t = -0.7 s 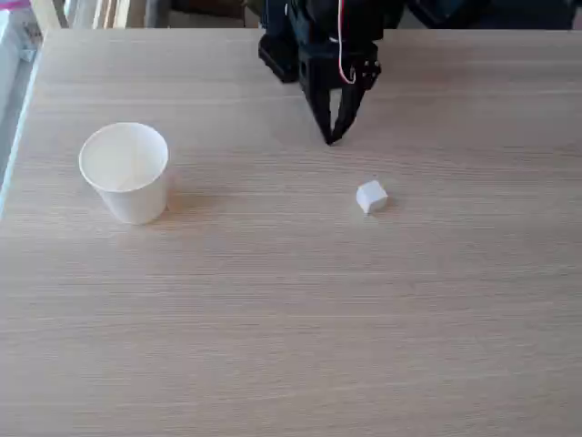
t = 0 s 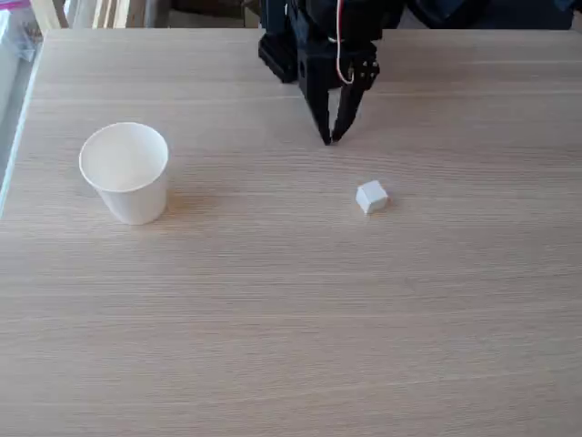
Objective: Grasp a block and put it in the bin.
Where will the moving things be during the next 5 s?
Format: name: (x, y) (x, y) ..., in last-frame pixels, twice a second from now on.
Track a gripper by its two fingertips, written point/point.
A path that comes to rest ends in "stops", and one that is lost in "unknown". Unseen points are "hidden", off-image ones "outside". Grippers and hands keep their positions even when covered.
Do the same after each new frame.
small white cube: (372, 197) (372, 197) (372, 197) (372, 197) (372, 197) (372, 197) (372, 199) (376, 204) (379, 205) (382, 206) (385, 205)
gripper: (329, 142)/(331, 142) (326, 146)/(346, 141) (338, 146)/(361, 138) (348, 168)/(372, 160) (353, 188)/(377, 179) (351, 193)/(375, 185) (361, 191)/(385, 182) (364, 199)/(388, 190) (361, 207)/(384, 198) (368, 207)/(391, 196) (377, 210)/(400, 199)

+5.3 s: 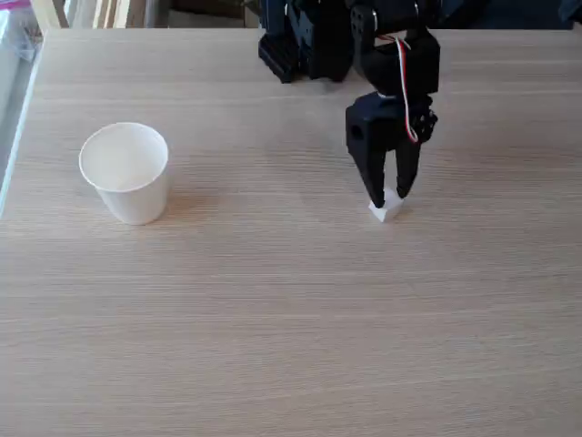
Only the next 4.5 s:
small white cube: (386, 205) (387, 204) (384, 206) (343, 205) (225, 176) hidden hidden hidden hidden hidden
gripper: (381, 209)/(403, 198) (378, 212)/(401, 201) (376, 212)/(388, 206) (344, 217)/(358, 214) (189, 167)/(207, 175) (117, 136)/(133, 146) (122, 143)/(159, 166) (249, 171)/(249, 171) (325, 153)/(325, 153) (324, 143)/(324, 143)

